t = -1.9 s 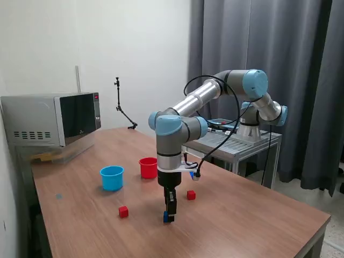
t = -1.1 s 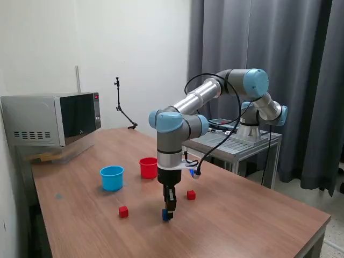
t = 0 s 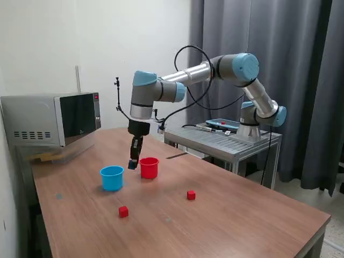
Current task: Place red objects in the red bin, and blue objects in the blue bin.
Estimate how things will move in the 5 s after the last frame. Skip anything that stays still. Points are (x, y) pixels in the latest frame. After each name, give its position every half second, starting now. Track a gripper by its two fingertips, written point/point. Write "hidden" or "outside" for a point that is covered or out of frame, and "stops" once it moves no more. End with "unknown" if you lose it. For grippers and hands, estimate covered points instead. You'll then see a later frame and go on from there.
blue cube: (132, 165) (121, 151) (121, 154) (120, 157) (119, 160) (119, 162) (119, 164) (118, 165) (117, 166) (115, 165) (114, 164)
gripper: (134, 165)/(134, 165) (123, 151)/(123, 151) (120, 151)/(120, 151) (119, 154)/(119, 154) (122, 162)/(122, 162) (122, 166)/(122, 166) (121, 165)/(121, 165) (120, 165)/(120, 165) (119, 167)/(119, 167) (117, 165)/(117, 165) (116, 165)/(116, 165)

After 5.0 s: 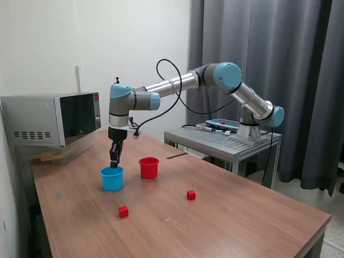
gripper: (116, 165)/(116, 165) (115, 164)/(115, 164) (116, 164)/(116, 164) (117, 166)/(117, 166) (117, 166)/(117, 166) (119, 158)/(115, 168) (128, 157)/(127, 167) (155, 157)/(163, 168) (157, 169)/(170, 181) (143, 178)/(155, 191) (135, 188)/(147, 200)

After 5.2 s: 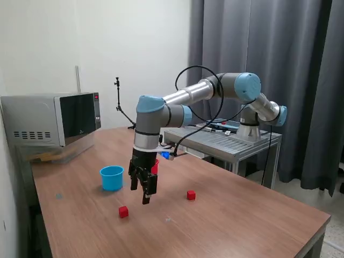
gripper: (135, 190)/(146, 203) (133, 192)/(142, 205) (132, 196)/(139, 210) (130, 204)/(139, 218) (124, 202)/(134, 215) (122, 200)/(131, 214) (119, 198)/(127, 211) (120, 198)/(128, 211) (124, 202)/(133, 215) stops

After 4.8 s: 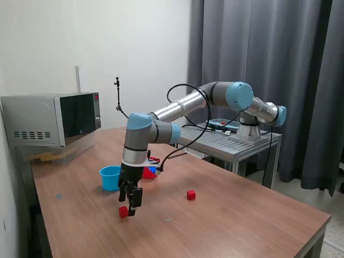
red cube: (124, 212) (124, 212) (124, 212) (124, 212) (124, 213) (123, 213) (122, 196) (130, 173) (144, 154) (155, 153) (156, 153)
gripper: (122, 201)/(131, 214) (123, 203)/(133, 216) (124, 204)/(133, 216) (123, 203)/(132, 216) (128, 213)/(128, 213) (127, 213)/(127, 213) (121, 197)/(121, 197) (133, 173)/(133, 173) (147, 152)/(147, 152) (158, 154)/(158, 154) (158, 154)/(158, 154)

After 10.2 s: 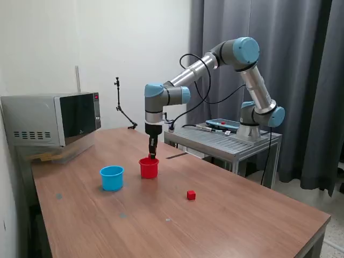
gripper: (153, 157)/(153, 157) (153, 157)/(153, 157) (154, 150)/(152, 159) (153, 149)/(151, 159) (159, 160)/(161, 172) (177, 179)/(178, 193) (176, 157)/(176, 172) (190, 137)/(191, 148) (210, 143)/(210, 154) (219, 155)/(208, 164) (221, 161)/(208, 169)

